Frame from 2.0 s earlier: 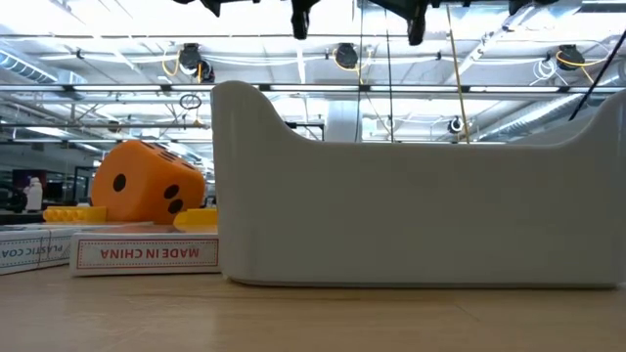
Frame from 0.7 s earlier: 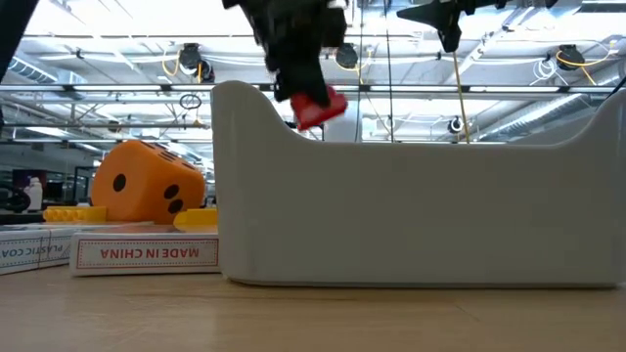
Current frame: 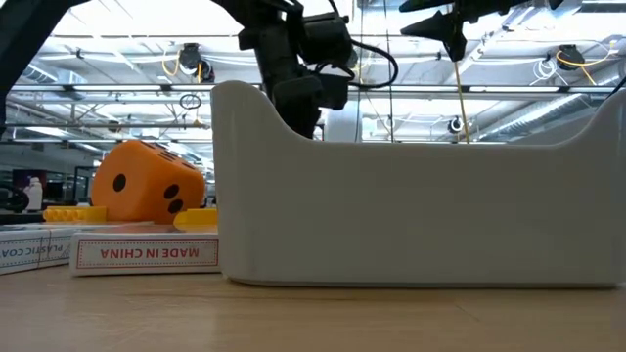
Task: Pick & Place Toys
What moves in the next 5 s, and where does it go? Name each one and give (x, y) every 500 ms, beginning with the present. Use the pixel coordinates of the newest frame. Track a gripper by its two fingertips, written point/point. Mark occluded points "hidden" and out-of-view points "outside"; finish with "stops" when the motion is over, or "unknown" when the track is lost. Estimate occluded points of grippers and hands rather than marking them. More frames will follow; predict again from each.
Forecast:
robot's left gripper: (310, 174)/(312, 170) (311, 178)/(312, 175) (307, 194)/(309, 191) (306, 192)/(310, 187) (351, 69)/(359, 53) outside (310, 25)/(313, 7) (313, 26)/(317, 8) (314, 22)/(316, 3) stops
robot's right gripper: (396, 12)/(398, 31) (395, 15)/(396, 34) (391, 20)/(393, 40) (393, 34)/(395, 52) (397, 35)/(400, 54) (425, 23)/(425, 43) (504, 84)/(501, 101) (594, 146)/(573, 154) (604, 168)/(576, 174) (581, 195)/(556, 193) (558, 203)/(534, 201)

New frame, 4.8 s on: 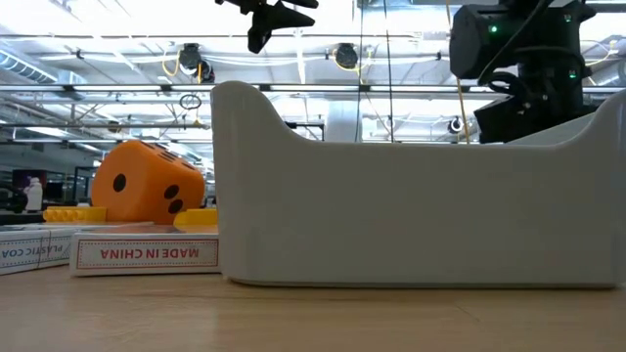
robot's right gripper: (573, 202)/(548, 199) (542, 202)/(521, 198) (589, 186)/(564, 186) (617, 206)/(591, 207) (550, 214)/(537, 212) (530, 195)/(530, 194) (542, 194)/(551, 197) (536, 216)/(553, 222) (528, 228)/(544, 233) (531, 234)/(541, 236) (530, 237)/(538, 238)

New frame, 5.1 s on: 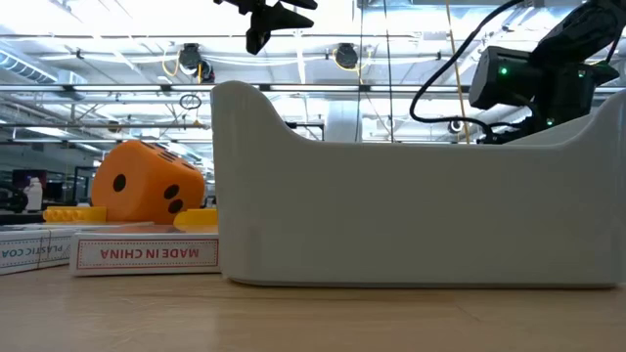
blue toy block: hidden hidden (413, 50) (403, 6) hidden hidden hidden hidden hidden hidden hidden
robot's left gripper: (313, 21)/(315, 5) (311, 25)/(313, 8) outside outside outside outside outside outside outside outside outside
robot's right gripper: (528, 235)/(536, 237) (456, 159)/(463, 171) (407, 24)/(406, 46) outside outside outside outside outside outside outside outside

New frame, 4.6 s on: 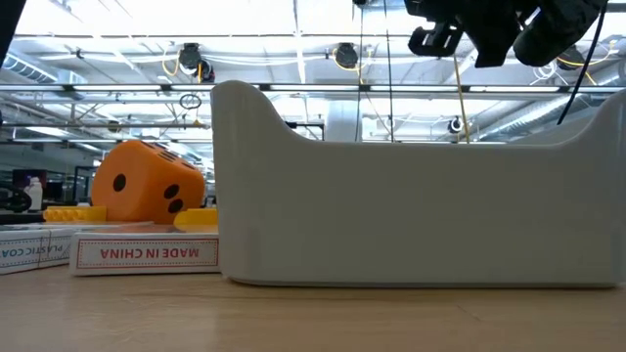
blue toy block: hidden hidden hidden hidden hidden hidden hidden hidden (364, 23) (363, 81) (362, 138)
robot's right gripper: outside outside outside outside outside outside outside outside outside (337, 29)/(338, 43) (360, 137)/(361, 145)

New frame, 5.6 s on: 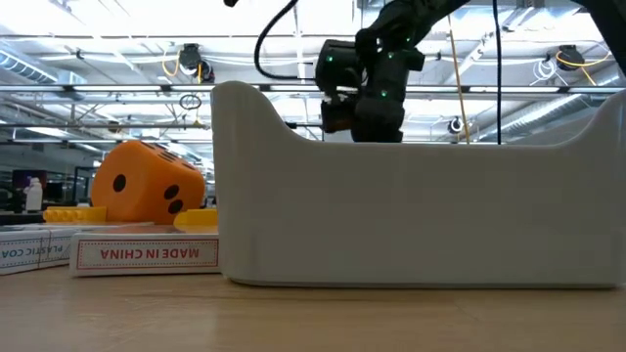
robot's left gripper: outside outside outside outside outside outside (286, 12)/outside outside outside (294, 3)/outside (294, 5)/outside
robot's right gripper: (363, 193)/(364, 197) (373, 200)/(372, 203) (371, 200)/(369, 202) (371, 200)/(369, 202) (367, 166)/(366, 171) (360, 107)/(363, 117) (434, 124)/(432, 135) (451, 181)/(447, 182) (444, 190)/(441, 192) (448, 206)/(443, 207) (450, 208)/(443, 210)

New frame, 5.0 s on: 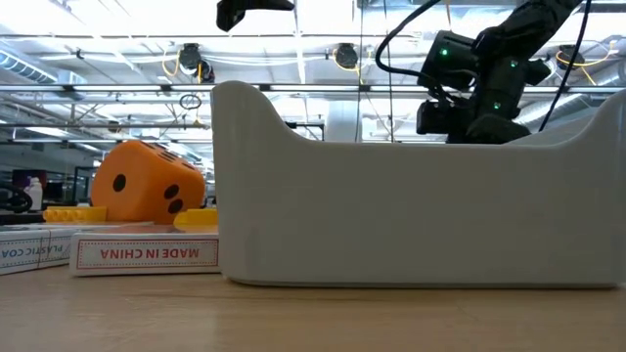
green toy block: hidden hidden hidden hidden hidden hidden (408, 98) (372, 22) hidden hidden hidden
robot's left gripper: (294, 5)/outside (294, 6)/outside (295, 7)/outside (295, 7)/outside (295, 7)/outside (294, 6)/outside (296, 1)/outside outside outside outside outside
robot's right gripper: (450, 208)/(443, 210) (455, 215)/(446, 215) (452, 220)/(444, 218) (449, 231)/(440, 229) (441, 232)/(433, 229) (438, 224)/(433, 223) (406, 117)/(406, 125) outside/(360, 12) outside outside outside

